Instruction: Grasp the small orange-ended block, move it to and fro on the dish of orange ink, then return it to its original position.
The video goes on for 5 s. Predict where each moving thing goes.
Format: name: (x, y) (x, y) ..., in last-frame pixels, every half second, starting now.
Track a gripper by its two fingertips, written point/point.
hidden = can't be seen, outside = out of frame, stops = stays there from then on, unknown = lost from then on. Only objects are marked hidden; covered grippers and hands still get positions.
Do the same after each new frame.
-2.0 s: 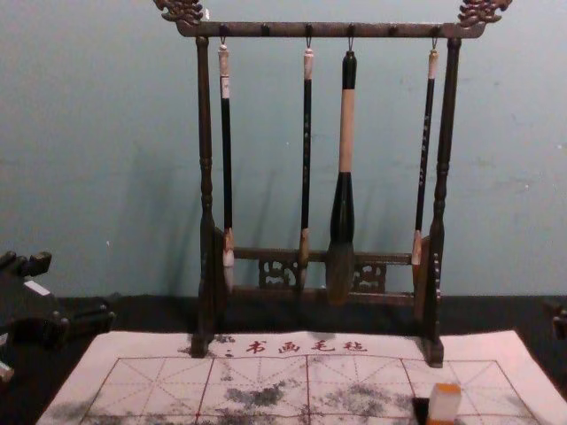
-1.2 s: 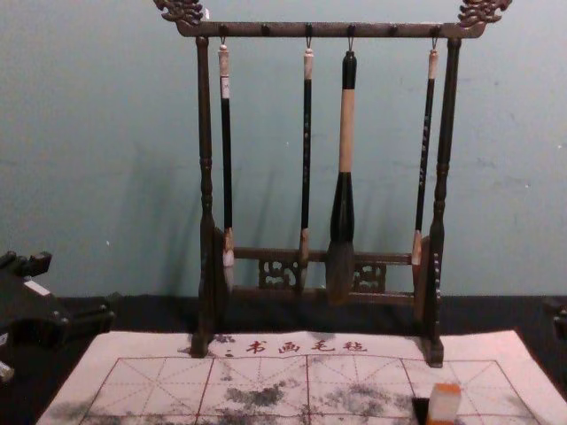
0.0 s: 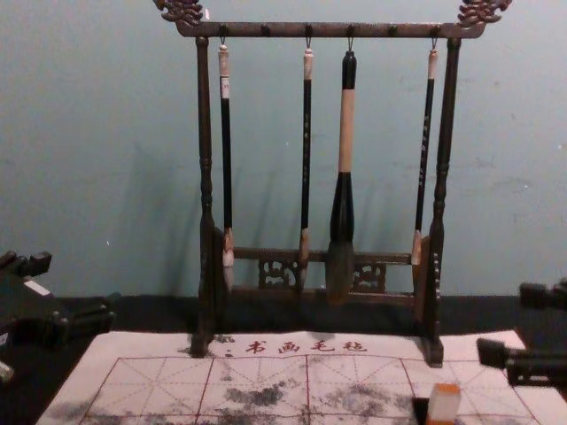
small orange-ended block: (440, 418) (440, 418) (440, 418) (440, 418) (440, 418) (440, 418) (440, 418) (440, 419) (438, 407) (443, 357) (393, 338)
robot's right gripper: (481, 345)/(521, 290) (460, 410)/(472, 337) outside/(441, 354) outside/(432, 356) outside/(428, 357) outside/(429, 363) outside/(427, 372) (430, 410)/(429, 389) (429, 399)/(429, 386) (438, 337)/(438, 326) (391, 313)/(393, 304)

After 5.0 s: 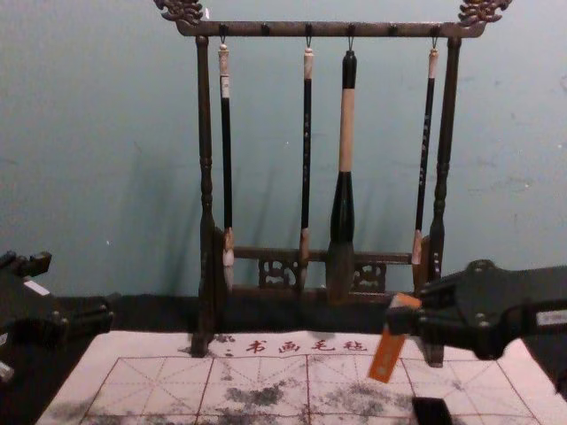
small orange-ended block: (393, 338) (330, 362) (317, 384) (307, 403) (309, 412) (319, 414) (333, 421) (324, 423) (300, 423) (289, 421) (299, 417)
robot's right gripper: (391, 313)/(393, 304) (325, 338)/(326, 329) (300, 373)/(301, 363) (297, 385)/(298, 375) (298, 396)/(298, 385) (309, 397)/(309, 386) (326, 411)/(325, 399) outside/(316, 423) outside/(289, 419) (270, 412)/(270, 400) (286, 402)/(286, 391)

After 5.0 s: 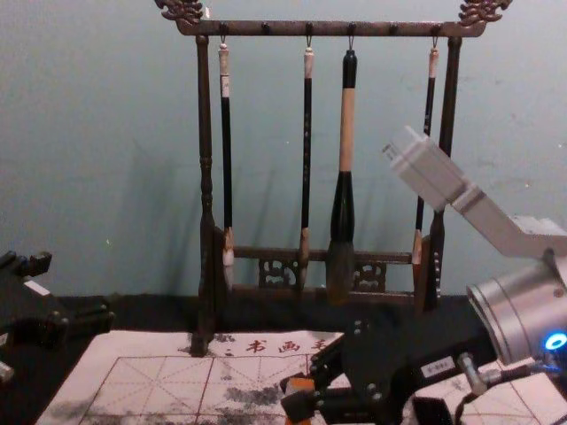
small orange-ended block: (299, 417) (322, 418) (337, 423) (321, 423) (298, 423) (283, 423) (299, 418) (319, 415) (332, 421) (317, 422) (302, 423)
robot's right gripper: (286, 402)/(286, 391) (311, 404)/(311, 393) (325, 416)/(324, 404) outside outside/(283, 422) (270, 420)/(269, 408) (287, 404)/(286, 392) (308, 401)/(308, 389) (322, 407)/(321, 395) outside/(318, 419) outside

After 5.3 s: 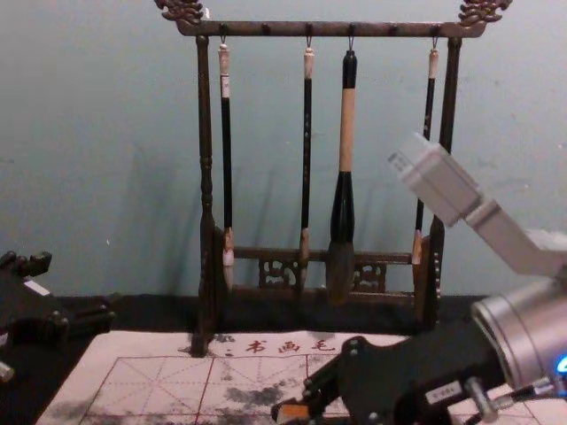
small orange-ended block: (292, 423) (287, 422) (303, 419) (315, 413) (333, 391) (382, 356) (425, 332) (446, 357) (448, 370) (439, 377) (435, 390)
robot's right gripper: outside/(279, 419) (272, 412)/(272, 400) (295, 403)/(295, 391) (306, 405)/(306, 393) (308, 360)/(308, 349) (350, 313)/(350, 301) (427, 312)/(427, 301) (450, 340)/(450, 329) (442, 345)/(442, 335) (433, 352)/(433, 342) (429, 367)/(429, 357)

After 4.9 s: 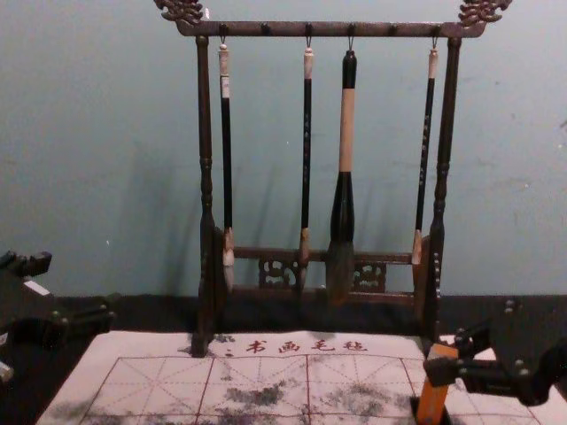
small orange-ended block: (435, 389) (436, 396) (436, 404) (437, 409) (438, 412) (439, 419) stops
robot's right gripper: (428, 365)/(429, 355) (428, 376)/(428, 366) (428, 386)/(428, 375) (429, 394)/(429, 383) (428, 394)/(428, 381) (423, 410)/(425, 366) (422, 416)/(426, 348) (439, 294)/(484, 245) (487, 345)/(551, 308) (495, 368)/(562, 334) (495, 367)/(561, 333)

